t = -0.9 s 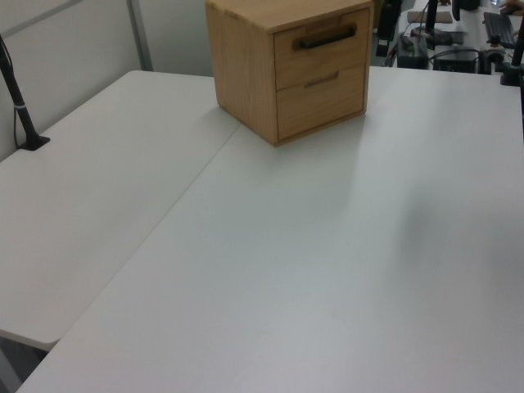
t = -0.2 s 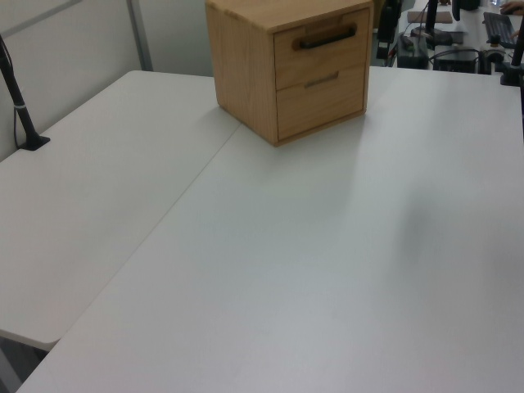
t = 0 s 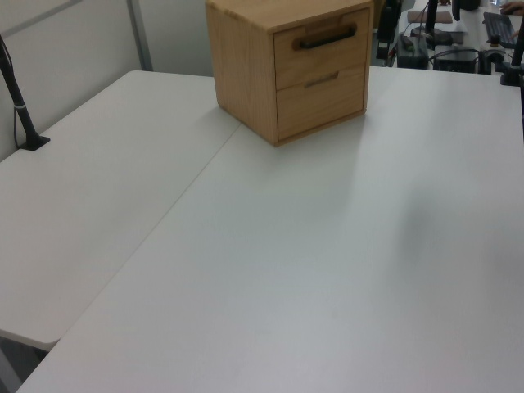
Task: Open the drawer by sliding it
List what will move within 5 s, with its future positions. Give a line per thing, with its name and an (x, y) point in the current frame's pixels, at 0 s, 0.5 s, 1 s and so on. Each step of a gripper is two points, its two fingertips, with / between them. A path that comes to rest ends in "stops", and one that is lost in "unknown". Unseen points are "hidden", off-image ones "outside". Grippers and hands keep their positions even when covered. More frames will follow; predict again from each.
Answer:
wooden drawer with black handle: (295, 39) (295, 39) (295, 39) (295, 39) (295, 39) (295, 39) (295, 39) (297, 40) (308, 45) (321, 50) (332, 56)
gripper: (388, 44)/(382, 58) (391, 44)/(379, 57) (383, 42)/(351, 38) (345, 36)/(332, 26) (342, 29)/(333, 19) (343, 39)/(334, 30) (340, 44)/(334, 37) (339, 42)/(335, 38) (356, 48)/(352, 44) (370, 54)/(365, 50) (382, 58)/(376, 55)

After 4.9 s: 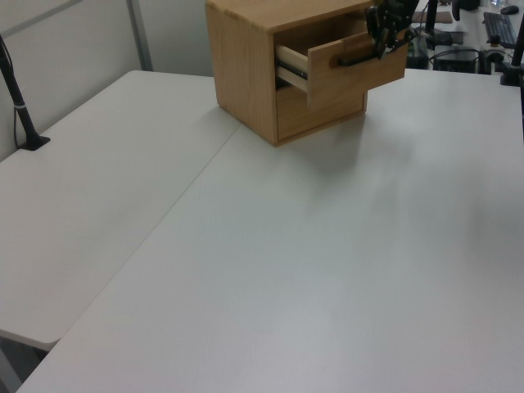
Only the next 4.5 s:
wooden drawer with black handle: (330, 55) (339, 59) (344, 61) stops
gripper: (380, 57)/(374, 54) (392, 63)/(386, 60) (397, 64)/(388, 61) (410, 47)/(376, 33) (416, 31)/(375, 25) (396, 54)/(364, 64) (388, 53)/(368, 69) (393, 59)/(380, 77) (393, 58)/(382, 75) (392, 58)/(383, 73)

